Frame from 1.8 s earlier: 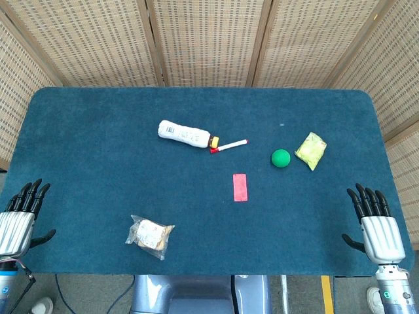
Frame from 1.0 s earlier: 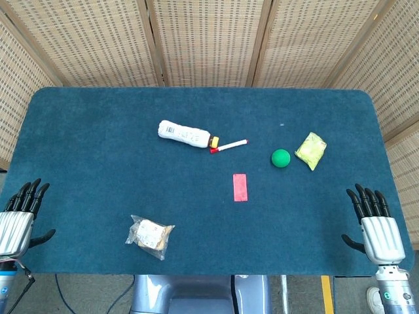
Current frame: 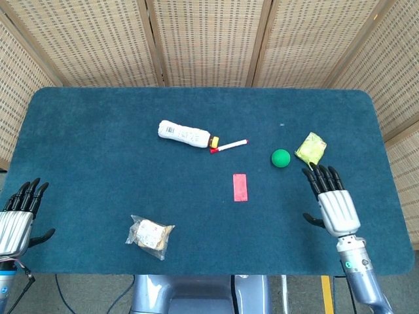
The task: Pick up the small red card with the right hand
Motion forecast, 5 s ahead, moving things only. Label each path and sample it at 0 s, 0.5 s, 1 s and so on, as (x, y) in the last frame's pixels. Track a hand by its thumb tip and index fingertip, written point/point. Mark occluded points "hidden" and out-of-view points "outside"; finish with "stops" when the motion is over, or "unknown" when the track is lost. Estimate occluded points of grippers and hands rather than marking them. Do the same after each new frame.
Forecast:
right robot hand: (304, 214)/(302, 169) (263, 209)/(262, 164) (249, 208)/(247, 165) (243, 207)/(241, 166) (240, 205)/(238, 165) (239, 204)/(237, 164) (239, 202)/(237, 163) (239, 189)/(236, 156) (240, 197)/(238, 159) (240, 200)/(238, 161) (239, 201)/(237, 163)

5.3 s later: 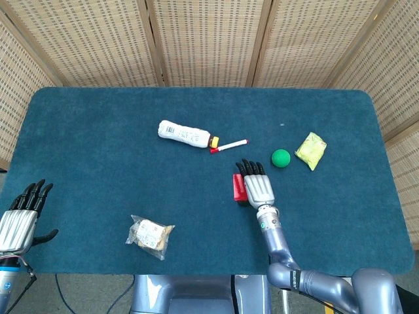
right robot hand: (238, 200)/(236, 163) (240, 195)/(238, 170) (242, 197)/(241, 184) (242, 198)/(240, 190) (239, 200)/(238, 193) (238, 199)/(239, 195) (238, 199)/(239, 197) (238, 199)/(239, 197) (238, 196)/(238, 194) (238, 191)/(238, 188) (239, 183)/(238, 180)

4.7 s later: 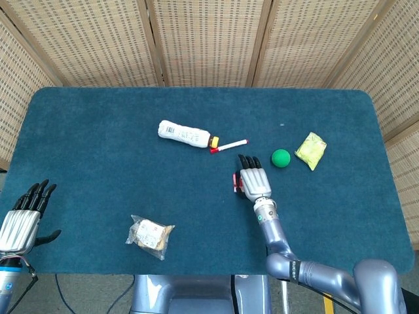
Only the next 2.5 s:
small red card: (240, 183) (240, 180) (240, 175) (238, 162) (253, 167) (266, 171)
right robot hand: (238, 189)/(238, 186) (239, 179)/(238, 176) (238, 171)/(237, 168) (236, 160)/(235, 156) (254, 165)/(254, 162) (268, 169)/(270, 166)

